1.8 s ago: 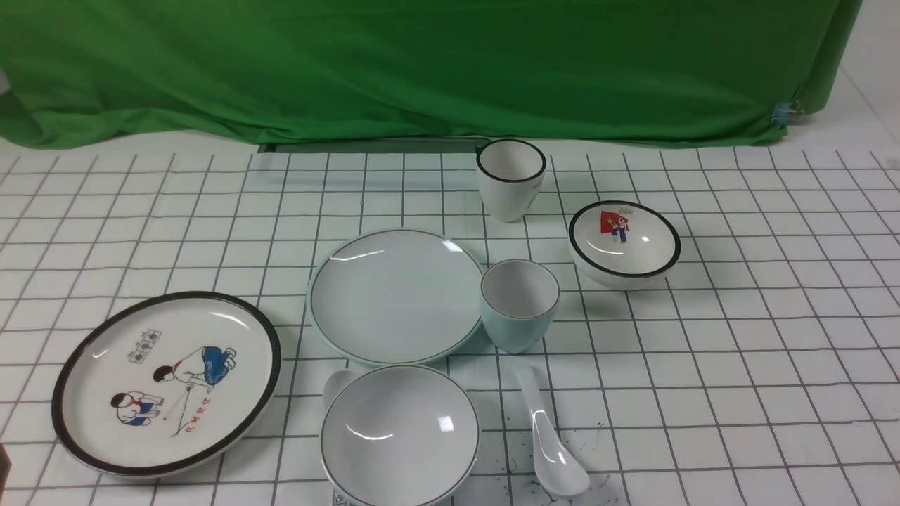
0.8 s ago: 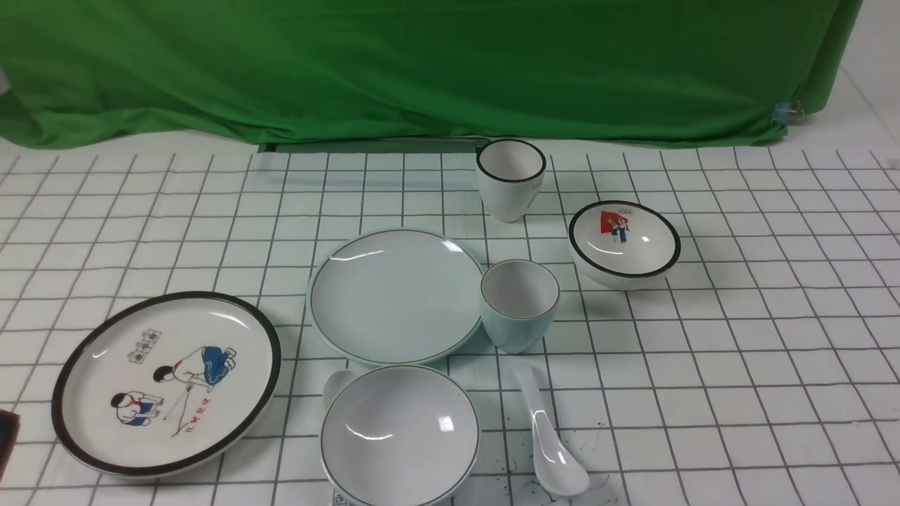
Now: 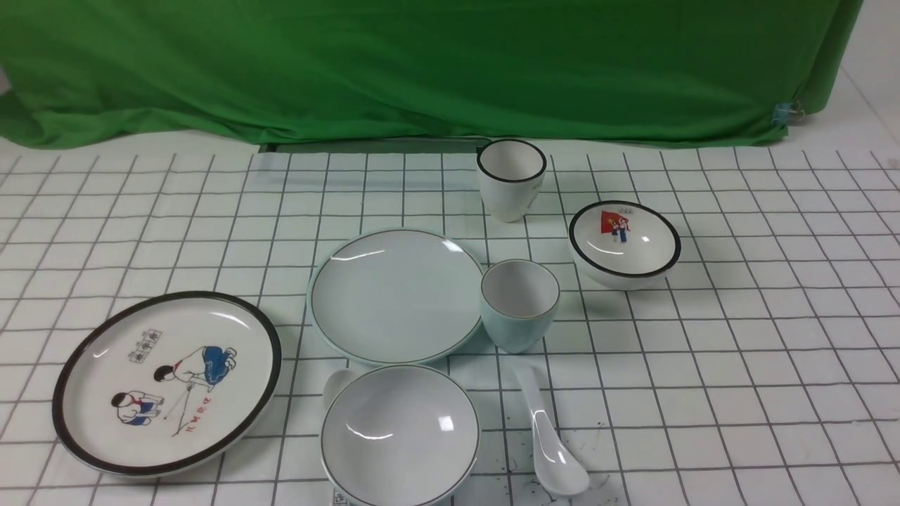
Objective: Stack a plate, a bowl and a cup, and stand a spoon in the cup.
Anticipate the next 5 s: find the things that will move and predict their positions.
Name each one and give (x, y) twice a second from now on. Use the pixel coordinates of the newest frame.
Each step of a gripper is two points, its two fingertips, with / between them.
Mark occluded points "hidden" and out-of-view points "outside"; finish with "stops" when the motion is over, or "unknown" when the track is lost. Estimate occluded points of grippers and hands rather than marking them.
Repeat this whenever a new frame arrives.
pale blue bowl: (399, 437) (399, 437) (399, 437) (399, 430) (399, 419) (391, 328) (394, 261) (398, 271) (394, 277) stops
robot's left gripper: outside (76, 339)/(78, 339) (287, 443)/(322, 463) (309, 422)/(365, 437) (343, 442)/(349, 444) (323, 277)/(326, 277) (345, 274)/(348, 274) (344, 262)/(346, 262) (342, 275)/(348, 276) (296, 180)/(349, 189) (204, 146)/(219, 149)
robot's right gripper: outside (890, 330)/(891, 330) (773, 401)/(773, 399) (779, 393)/(780, 391) (778, 392)/(780, 389) (778, 392)/(780, 389) (766, 341)/(768, 338) (742, 316)/(744, 313) (722, 270)/(724, 268) (702, 222)/(704, 219) (584, 216)/(615, 185)

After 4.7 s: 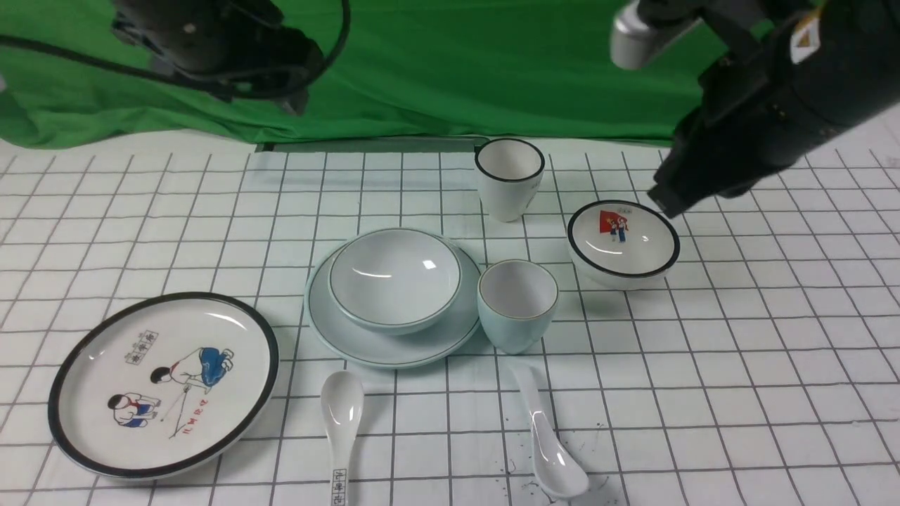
pale blue cup: (519, 305) (519, 305) (519, 305) (496, 233) (418, 239) (397, 254) (394, 260) stops
plain pale ceramic spoon: (548, 434) (548, 434) (548, 434) (548, 434) (548, 434) (548, 434) (548, 434) (548, 434) (548, 434) (548, 434) (540, 404)
robot's left gripper: (237, 91)/(295, 105) (193, 226)/(193, 226) (191, 271)/(192, 271) stops
robot's right gripper: (662, 183)/(667, 178) (544, 244)/(578, 209) (517, 292)/(547, 260) (523, 240)/(529, 234) (429, 211)/(436, 206) (414, 237)/(421, 232) (409, 242)/(422, 234) (429, 197)/(462, 172) (540, 229)/(581, 193) (526, 368)/(574, 330) (503, 403)/(550, 368)

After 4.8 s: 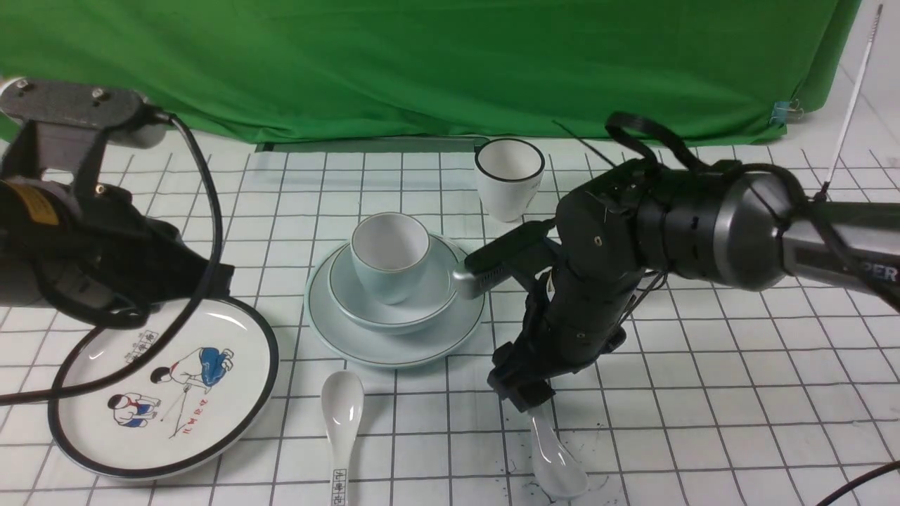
plain pale ceramic spoon: (548, 434) (528, 360) (507, 285) (463, 224) (382, 184) (356, 180) (366, 202) (375, 224) stops
robot's left gripper: (192, 269)/(193, 269) (192, 272)/(193, 272) (192, 272)/(193, 273) (191, 272)/(192, 272) (193, 266)/(193, 266) (185, 239)/(186, 239) (152, 177)/(153, 177) (101, 179)/(102, 179) outside outside outside
robot's right gripper: (515, 399)/(561, 364) (497, 420)/(542, 384) (507, 374)/(519, 363) (415, 140)/(431, 130) (317, 112)/(333, 102) (314, 161)/(330, 151) (339, 179)/(357, 168) (351, 118)/(363, 109) (528, 40)/(530, 38) (807, 81)/(812, 77) (802, 107)/(810, 100)

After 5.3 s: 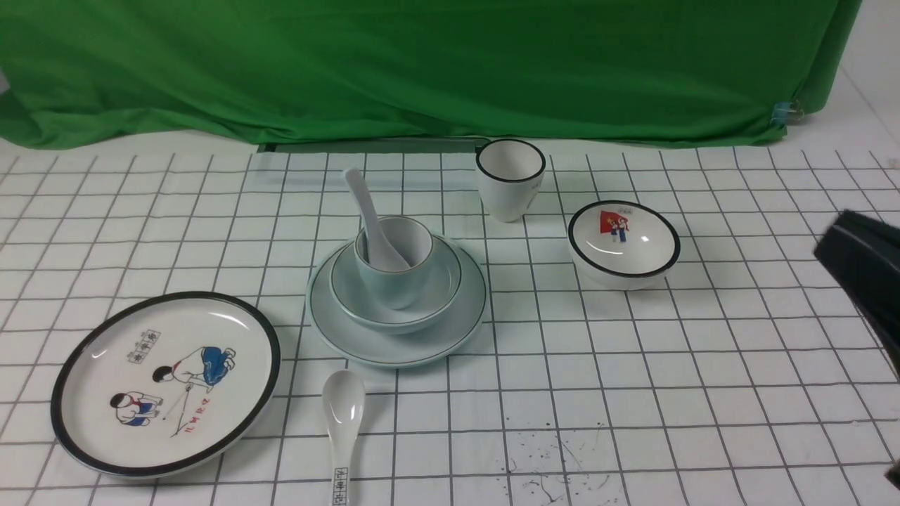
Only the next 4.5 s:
robot's right gripper: (840, 241)/(841, 239) outside outside outside outside outside outside outside stops

